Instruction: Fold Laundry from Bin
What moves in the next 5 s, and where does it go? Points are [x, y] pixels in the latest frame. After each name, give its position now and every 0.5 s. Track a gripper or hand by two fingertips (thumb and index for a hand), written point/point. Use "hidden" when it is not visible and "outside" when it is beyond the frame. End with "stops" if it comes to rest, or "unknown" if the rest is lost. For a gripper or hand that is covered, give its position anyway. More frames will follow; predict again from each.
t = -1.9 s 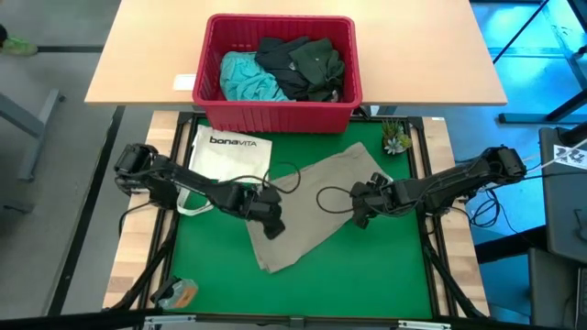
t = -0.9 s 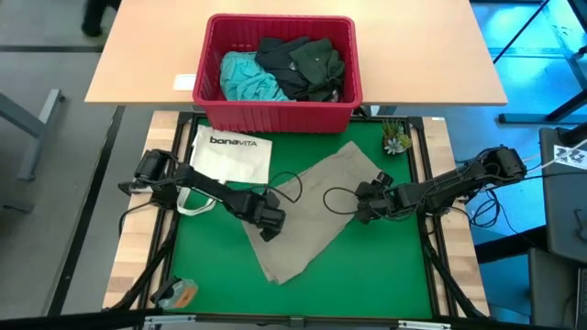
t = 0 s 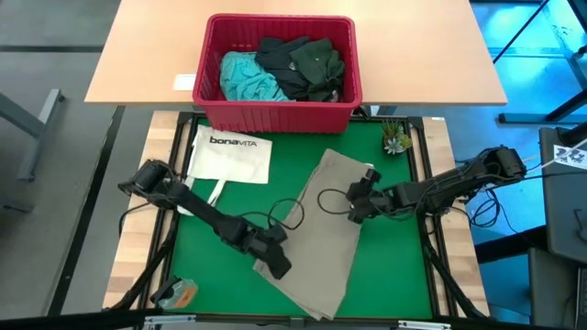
khaki shorts: [319, 236] [319, 236] [319, 236] [320, 236] [327, 228] [336, 221] stops
left gripper: [270, 250]/[271, 247] [286, 237]/[291, 229] [275, 249]/[281, 239] [272, 250]/[276, 244] [280, 248]/[282, 245] [298, 245]/[301, 239] [305, 250]/[310, 240] [309, 256]/[314, 243] [312, 262]/[317, 247] [301, 275]/[307, 259] [288, 277]/[297, 262]
right gripper: [360, 202]/[361, 197] [334, 184]/[337, 171] [326, 171]/[329, 157] [323, 162]/[325, 154] [320, 148]/[321, 145] [318, 141]/[321, 133] [325, 160]/[329, 146] [343, 217]/[346, 202] [361, 273]/[362, 257] [364, 300]/[364, 283] [361, 301]/[362, 285]
hand on the right: outside outside outside outside [496, 37]/[482, 40] [509, 55]/[499, 61] [508, 58]/[497, 63] [508, 56]/[497, 61] [507, 54]/[496, 59] [508, 52]/[497, 59] [511, 51]/[500, 59]

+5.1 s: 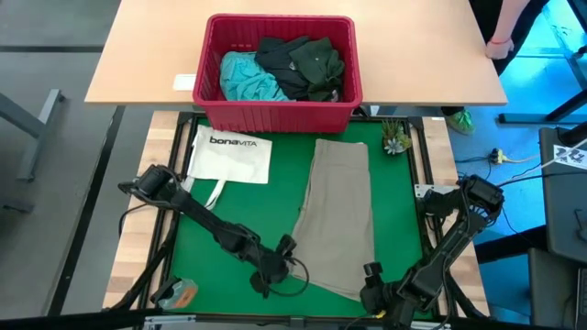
khaki shorts: [336, 221] [336, 221] [336, 221] [336, 221] [336, 221] [337, 222] [332, 231] [327, 240] [324, 237] [324, 227] [328, 207]
left gripper: [286, 277]/[295, 262] [289, 275]/[298, 260] [291, 273]/[297, 264] [291, 271]/[296, 265] [291, 270]/[294, 266] [290, 269]/[292, 266] [287, 282]/[288, 279] [283, 295]/[284, 292] [290, 279]/[291, 276] [297, 251]/[298, 249] [306, 206]/[306, 203]
right gripper: [360, 301]/[361, 285] [357, 300]/[359, 286] [357, 297]/[358, 290] [357, 296]/[357, 291] [356, 295]/[357, 291] [356, 295]/[356, 291] [358, 305]/[358, 302] [360, 315]/[360, 312] [356, 292]/[356, 288] [354, 256]/[354, 253] [355, 202]/[355, 199]

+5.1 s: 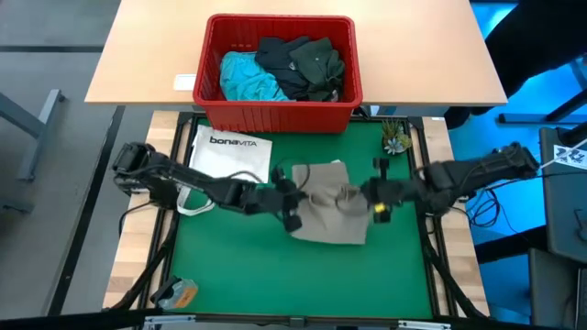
khaki shorts: [328, 204] [327, 193] [326, 182] [326, 178] [326, 178] [326, 178] [326, 180] [326, 187] [326, 195] [325, 204] [325, 212]
left gripper: [307, 197]/[307, 194] [304, 172]/[304, 170] [302, 159]/[302, 155] [302, 154]/[301, 145] [305, 164]/[303, 149] [308, 187]/[306, 171] [304, 204]/[304, 191] [302, 207]/[302, 202] [306, 205]/[304, 198] [311, 202]/[307, 190] [313, 199]/[309, 184]
right gripper: [356, 192]/[356, 188] [351, 164]/[351, 160] [348, 155]/[348, 151] [346, 150]/[347, 141] [344, 158]/[346, 143] [343, 183]/[345, 167] [347, 202]/[348, 189] [353, 205]/[353, 200] [352, 202]/[352, 195] [349, 198]/[349, 187] [347, 194]/[347, 179]

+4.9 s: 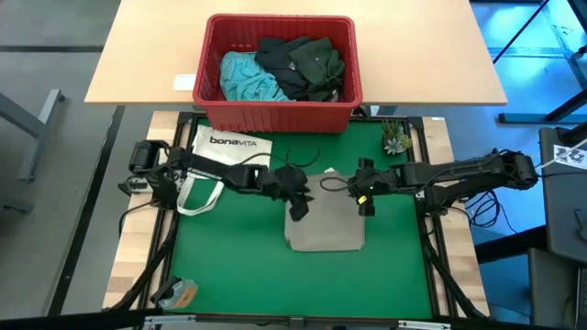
khaki shorts: [325, 212] [325, 212] [325, 212] [324, 211] [320, 206] [315, 200] [315, 198] [314, 196] [313, 195] [312, 193] [312, 190]
left gripper: [315, 199]/[310, 184] [309, 197]/[306, 181] [300, 199]/[299, 184] [297, 195]/[296, 186] [293, 188]/[293, 184] [289, 182]/[289, 178] [290, 180]/[289, 170] [291, 177]/[289, 165] [290, 172]/[288, 164] [290, 167]/[288, 164] [289, 164]/[287, 160]

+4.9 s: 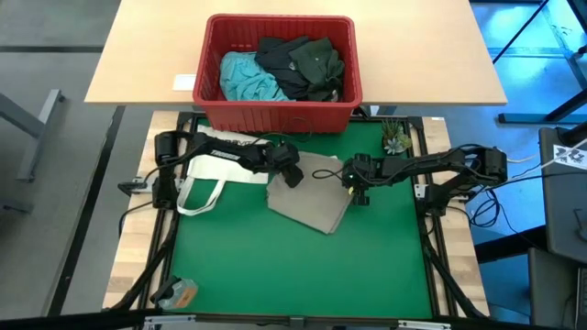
khaki shorts: [311, 191] [317, 187] [317, 187] [317, 187] [318, 187] [320, 186] [320, 185] [318, 180] [317, 175] stops
left gripper: [289, 166]/[287, 162] [291, 159]/[288, 151] [292, 164]/[287, 151] [296, 182]/[293, 167] [290, 199]/[292, 186] [291, 193]/[292, 186] [295, 179]/[292, 168] [296, 168]/[291, 154] [293, 136]/[288, 120] [279, 80]/[275, 62] [283, 54]/[278, 40]
right gripper: [349, 186]/[349, 182] [348, 185]/[348, 176] [338, 185]/[339, 171] [333, 196]/[334, 180] [340, 208]/[342, 196] [344, 205]/[345, 201] [339, 204]/[340, 200] [334, 194]/[335, 191] [336, 186]/[337, 181] [337, 180]/[338, 173] [337, 180]/[338, 172]
hand on the left: outside outside outside outside outside outside outside outside outside [241, 312]/[223, 295] [256, 268]/[238, 251]

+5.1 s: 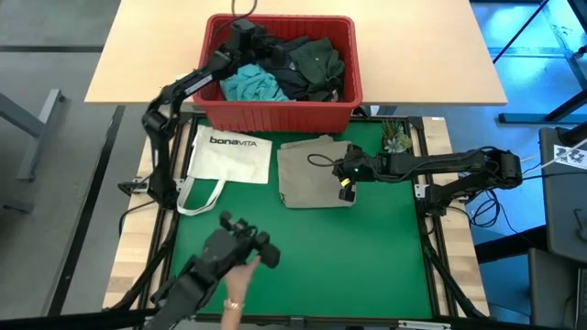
dark navy garment: [283, 67] [283, 67] [283, 67] [283, 67] [283, 67] [283, 66] [284, 66] [287, 67] [293, 69] [300, 71] [305, 77]
turquoise garment: [249, 79] [249, 79] [249, 79] [249, 79] [249, 79] [250, 80] [251, 80] [255, 82] [261, 86] [267, 89] [268, 91]
left gripper: [284, 51]/[280, 39] [293, 58]/[290, 42] [283, 65]/[282, 49] [276, 72]/[275, 56] [273, 74]/[273, 60] [274, 72]/[274, 63] [275, 71]/[275, 65] [279, 68]/[279, 65] [287, 65]/[287, 61] [295, 61]/[295, 58] [304, 70]/[305, 66]
right gripper: [337, 180]/[338, 172] [337, 180]/[338, 172] [337, 180]/[338, 172] [337, 180]/[338, 172] [337, 180]/[338, 172] [337, 180]/[338, 172] [337, 180]/[338, 172] [336, 179]/[338, 172] [336, 178]/[338, 170] [336, 176]/[338, 169] [329, 147]/[332, 140]
hand on the left: [260, 257]/[241, 240] [283, 247]/[265, 232] [279, 254]/[260, 237] [273, 263]/[255, 243] [271, 265]/[256, 245] [271, 262]/[258, 243] [271, 258]/[260, 241] [271, 263]/[261, 247] [273, 280]/[264, 264] [274, 298]/[266, 281] [282, 315]/[275, 297]

